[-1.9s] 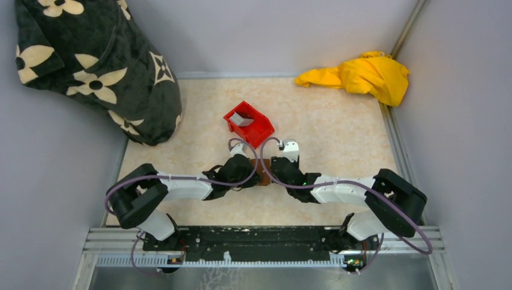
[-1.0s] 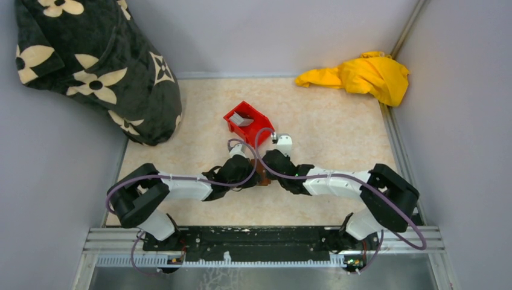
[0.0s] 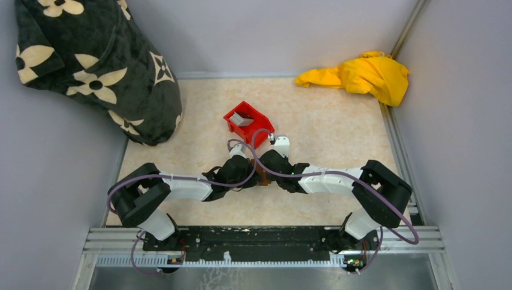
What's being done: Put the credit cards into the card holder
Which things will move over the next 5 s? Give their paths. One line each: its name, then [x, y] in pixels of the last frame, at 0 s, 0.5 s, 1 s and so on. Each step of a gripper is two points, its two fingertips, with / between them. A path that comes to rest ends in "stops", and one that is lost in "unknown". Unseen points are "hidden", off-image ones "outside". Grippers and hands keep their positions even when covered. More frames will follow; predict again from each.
robot's left gripper: [263, 178]/[263, 178] [263, 178]/[263, 178] [263, 178]/[263, 178] [263, 178]/[264, 178] [256, 173]/[259, 172] [244, 177]/[247, 176] [247, 176]/[250, 175] stops
robot's right gripper: [270, 168]/[272, 168] [267, 165]/[270, 165] [269, 167]/[271, 167] [270, 167]/[270, 167] [270, 167]/[270, 167] [270, 167]/[270, 167] [267, 166]/[267, 166] [265, 166]/[265, 166] stops

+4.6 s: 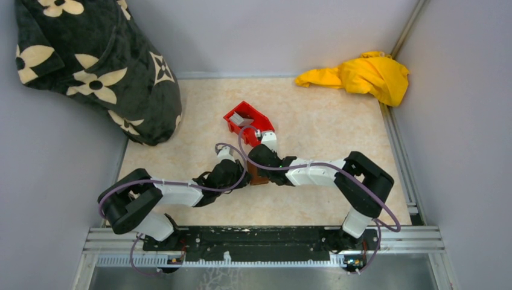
robot's left gripper: [249, 176]/[252, 176] [250, 176]/[253, 176] [249, 176]/[251, 175] [250, 176]/[252, 175] [250, 176]/[252, 175] [250, 176]/[252, 175] [250, 176]/[252, 175] [250, 176]/[252, 175] [249, 175]/[251, 174] [249, 175]/[251, 174] [238, 170]/[242, 168]
robot's right gripper: [262, 166]/[262, 166] [262, 166]/[262, 166] [262, 166]/[262, 166] [262, 166]/[262, 166] [262, 167]/[262, 167] [262, 166]/[262, 166] [260, 166]/[260, 166] [259, 166]/[259, 166] [258, 167]/[258, 167] [252, 168]/[254, 167] [253, 179]/[263, 176]

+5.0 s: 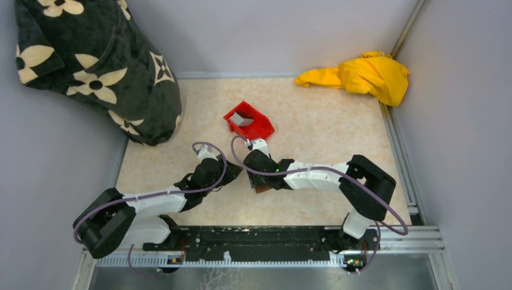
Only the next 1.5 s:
robot's left gripper: [238, 170]/[241, 167] [233, 173]/[238, 170] [214, 157]/[233, 149] [201, 150]/[222, 144]
robot's right gripper: [253, 179]/[263, 175] [259, 162]/[270, 159] [284, 147]/[305, 146] [286, 146]/[309, 146]

